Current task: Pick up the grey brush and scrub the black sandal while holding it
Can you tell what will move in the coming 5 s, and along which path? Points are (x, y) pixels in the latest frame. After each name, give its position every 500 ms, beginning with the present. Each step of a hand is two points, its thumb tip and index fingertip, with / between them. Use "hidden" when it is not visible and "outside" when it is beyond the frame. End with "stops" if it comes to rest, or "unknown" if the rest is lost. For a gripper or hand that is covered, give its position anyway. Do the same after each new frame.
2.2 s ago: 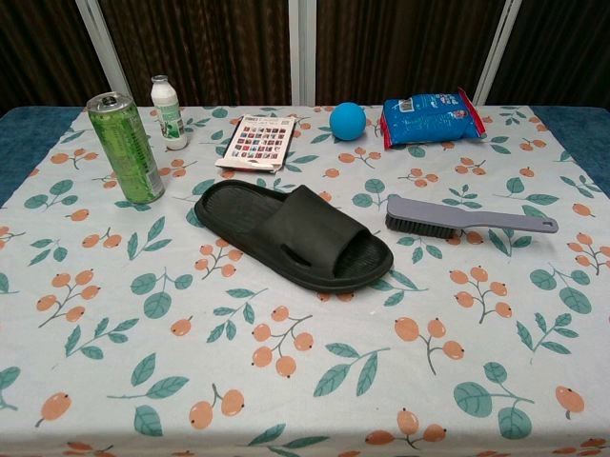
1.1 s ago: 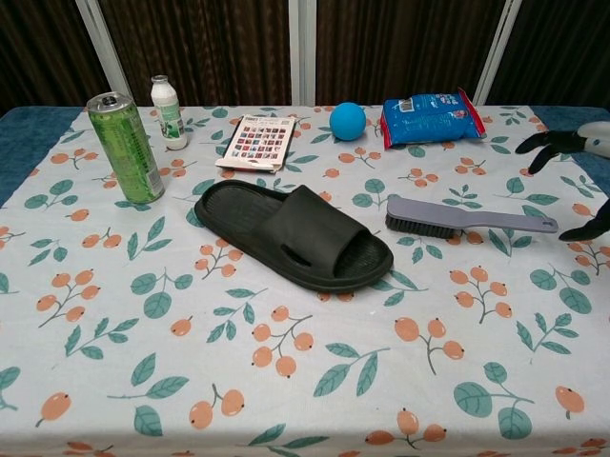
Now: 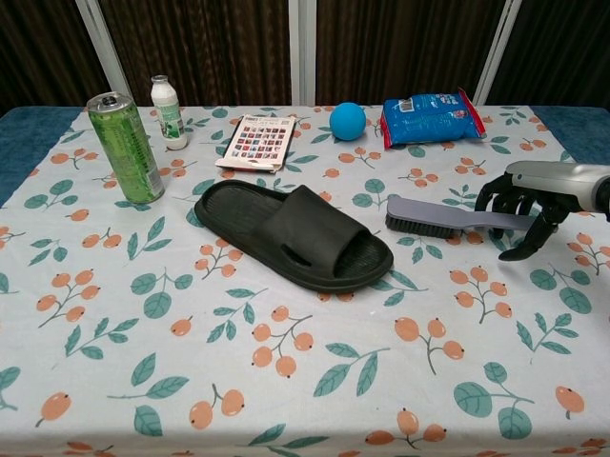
grey brush: (463, 218) (464, 221) (463, 219) (461, 209) (464, 172) (491, 121) (523, 66) (505, 101) (485, 131) (390, 169) (372, 201)
left robot hand: outside outside outside outside outside outside (201, 203)/(279, 136) (211, 235)/(277, 179) (211, 229)/(270, 187) stops
right robot hand: (500, 257)/(478, 211) (481, 253)/(469, 214) (469, 245)/(463, 210) (460, 229)/(461, 205) (465, 191)/(468, 175) (497, 142)/(502, 127) (537, 89)/(543, 74) (515, 121)/(521, 107) (496, 148)/(502, 131) (401, 177)/(403, 158) (387, 209)/(376, 186)

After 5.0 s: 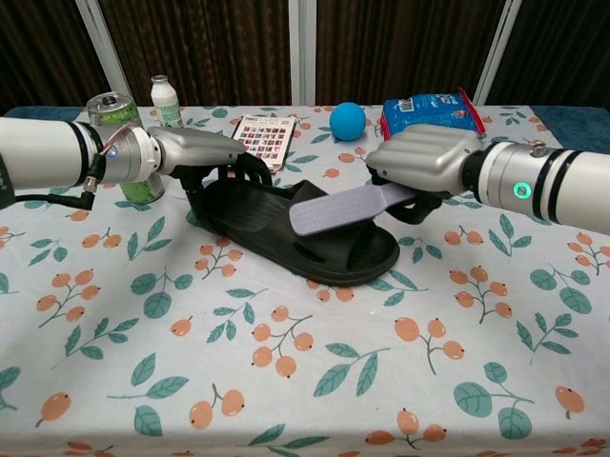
grey brush: (372, 201) (384, 174) (376, 225) (366, 169) (392, 222) (351, 184) (390, 208) (355, 202) (444, 154) (468, 172) (447, 207)
left robot hand: (211, 228)/(270, 185) (211, 228)/(271, 186) (211, 228)/(271, 185) (209, 228)/(268, 185) (205, 228)/(265, 185) (205, 228)/(266, 185) (203, 227)/(264, 184) (202, 227)/(264, 185) (202, 223)/(274, 174) (184, 186)/(246, 116) (109, 149)/(157, 62)
right robot hand: (387, 209)/(376, 186) (400, 183)/(394, 160) (394, 228)/(379, 205) (380, 176)/(374, 153) (407, 228)/(396, 204) (367, 191)/(358, 169) (401, 216)/(391, 191) (369, 210)/(360, 189) (453, 170)/(455, 144) (486, 189)/(481, 162) (508, 206)/(484, 160)

